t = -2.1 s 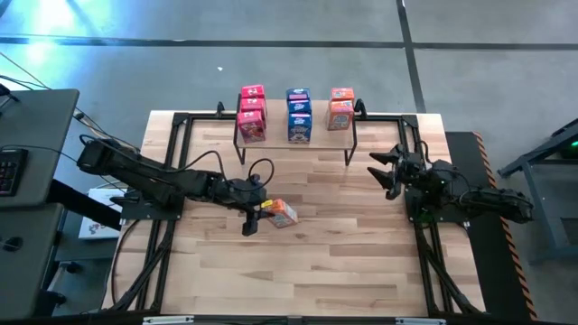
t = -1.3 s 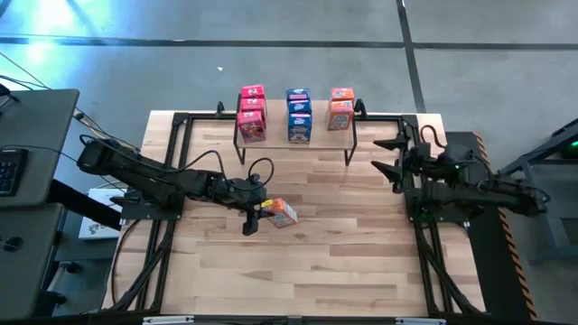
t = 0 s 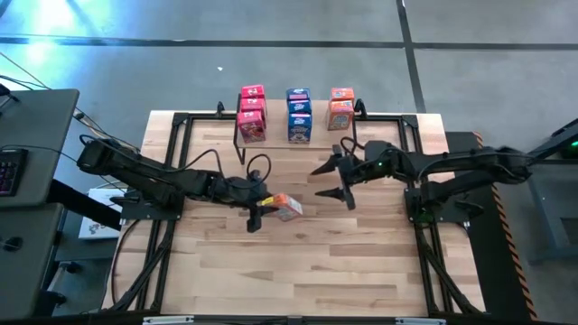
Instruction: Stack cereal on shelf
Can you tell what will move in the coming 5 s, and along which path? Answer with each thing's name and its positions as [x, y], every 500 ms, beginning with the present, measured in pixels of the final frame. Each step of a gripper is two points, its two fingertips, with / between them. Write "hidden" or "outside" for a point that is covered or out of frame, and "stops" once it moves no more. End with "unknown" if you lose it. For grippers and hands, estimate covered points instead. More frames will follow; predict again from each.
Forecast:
orange cereal box: [285, 208] [289, 204] [289, 202] [290, 202] [290, 202] [290, 201] [290, 200] stops
robot's left gripper: [277, 201]/[278, 210] [281, 199]/[281, 207] [281, 197]/[282, 205] [281, 197]/[282, 205] [281, 197]/[282, 205] [282, 195]/[282, 204] [283, 194]/[283, 202] [283, 191]/[284, 200] [283, 191]/[284, 200] [283, 187]/[284, 202] [284, 184]/[285, 201]
robot's right gripper: [316, 192]/[312, 174] [301, 188]/[299, 169] [299, 181]/[297, 162] [295, 187]/[293, 170] [286, 200]/[284, 183] [286, 204]/[284, 187] [285, 202]/[284, 188] [285, 199]/[284, 190] [285, 199]/[284, 190] [285, 199]/[284, 191] [286, 195]/[285, 186]

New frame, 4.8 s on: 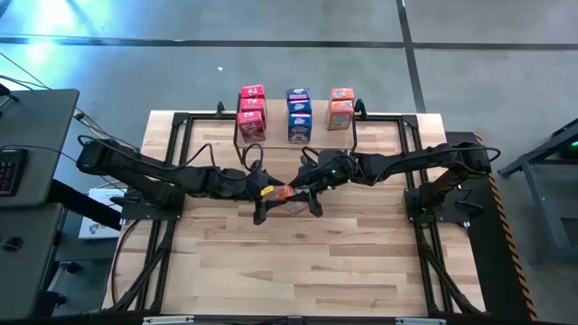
orange cereal box: [288, 199] [289, 190] [310, 167] [340, 140] [359, 132] [354, 135] [352, 138] [352, 138] [351, 138] [348, 137] [345, 136]
robot's left gripper: [285, 185]/[286, 202] [282, 181]/[283, 198] [279, 177]/[280, 195] [279, 177]/[280, 195] [279, 176]/[280, 194] [259, 163]/[261, 181] [243, 166]/[242, 185] [228, 170]/[227, 188] [221, 171]/[220, 188] [227, 178]/[226, 195] [227, 176]/[226, 193]
robot's right gripper: [286, 199]/[284, 190] [288, 191]/[287, 182] [305, 169]/[305, 159] [337, 142]/[338, 131] [358, 131]/[361, 121] [357, 136]/[359, 126] [356, 136]/[358, 127] [357, 137]/[359, 128] [358, 137]/[359, 128] [353, 134]/[355, 126] [351, 134]/[351, 125]

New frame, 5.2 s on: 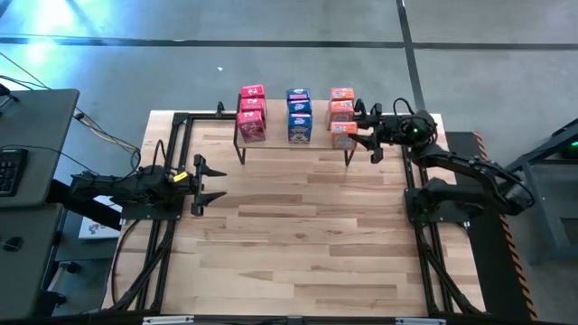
robot's right gripper: [349, 134]/[349, 125] [345, 134]/[345, 125] [344, 131]/[344, 123] [344, 130]/[344, 121] [343, 130]/[344, 122] [343, 131]/[344, 122] [344, 131]/[345, 119] [346, 131]/[348, 119] [348, 130]/[351, 118] [356, 132]/[359, 120] [365, 138]/[368, 125]

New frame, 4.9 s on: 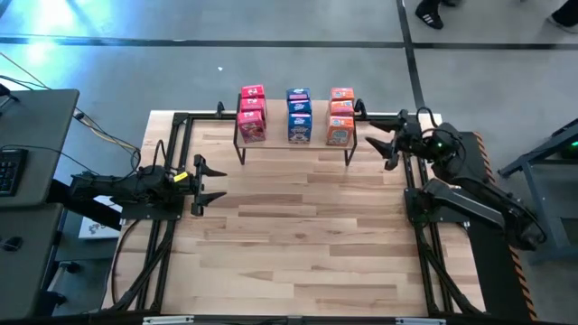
robot's right gripper: [366, 136]/[369, 123] [359, 160]/[359, 145] [343, 185]/[344, 172] [347, 193]/[348, 178] [356, 193]/[357, 178] [360, 193]/[361, 178] stops

